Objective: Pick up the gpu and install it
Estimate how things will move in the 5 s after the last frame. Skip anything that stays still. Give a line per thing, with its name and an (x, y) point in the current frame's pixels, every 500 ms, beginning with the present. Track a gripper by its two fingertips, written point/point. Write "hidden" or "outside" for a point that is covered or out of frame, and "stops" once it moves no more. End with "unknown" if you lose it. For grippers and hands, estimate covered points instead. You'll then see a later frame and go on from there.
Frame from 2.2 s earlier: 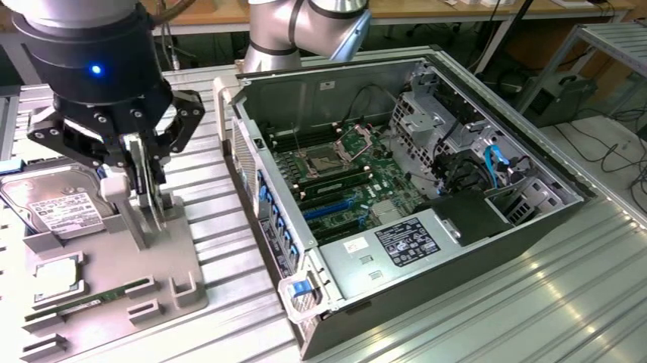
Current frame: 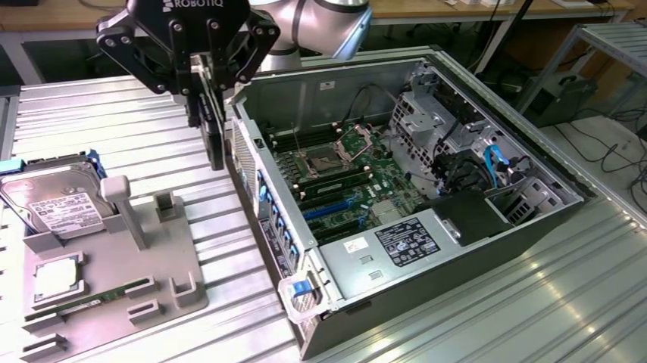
graphics card: (210, 116) (216, 115) (226, 114) (235, 112) (244, 111) (249, 110) (254, 109) (259, 108) (264, 107) (270, 106) (276, 105)
gripper: (217, 117)/(198, 120) (224, 116)/(205, 119) (231, 115)/(213, 118) (241, 113)/(224, 116) (248, 112)/(231, 115) (254, 111)/(236, 114) (258, 111)/(241, 113) (263, 110)/(246, 113) (267, 109)/(250, 112) (271, 109)/(255, 112) (278, 108)/(261, 111)

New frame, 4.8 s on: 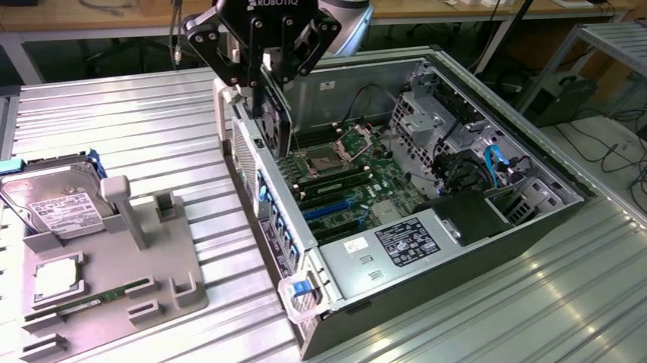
graphics card: (273, 106) (280, 104) (287, 103) (295, 102) (304, 100) (312, 99) (320, 98) (331, 96) (339, 94) (347, 93) (354, 91)
gripper: (275, 108)/(258, 111) (282, 107)/(266, 110) (287, 107)/(272, 109) (295, 105)/(279, 108) (303, 104)/(287, 107) (312, 103)/(297, 105) (320, 101)/(306, 104) (330, 100)/(316, 103) (339, 99)/(325, 101) (346, 98)/(332, 100) (353, 97)/(340, 99)

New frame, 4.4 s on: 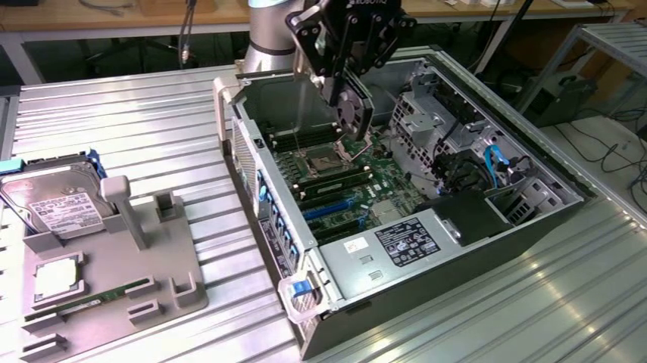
graphics card: (346, 93) (353, 91) (360, 90) (367, 89) (374, 87) (384, 86) (393, 84) (398, 83) stops
gripper: (345, 98)/(331, 100) (352, 97)/(338, 99) (358, 96)/(345, 98) (366, 94)/(353, 97) (375, 93)/(363, 95) (386, 92)/(374, 94) (396, 90)/(384, 93) (402, 90)/(390, 92) stops

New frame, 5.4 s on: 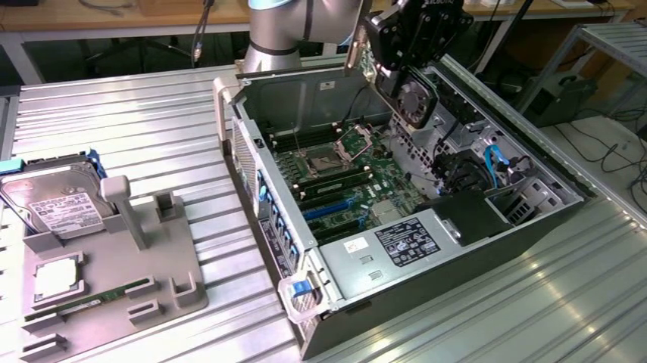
graphics card: (398, 83) (397, 82) (396, 81) (395, 81) (394, 80) (392, 79) (391, 79) (390, 78) stops

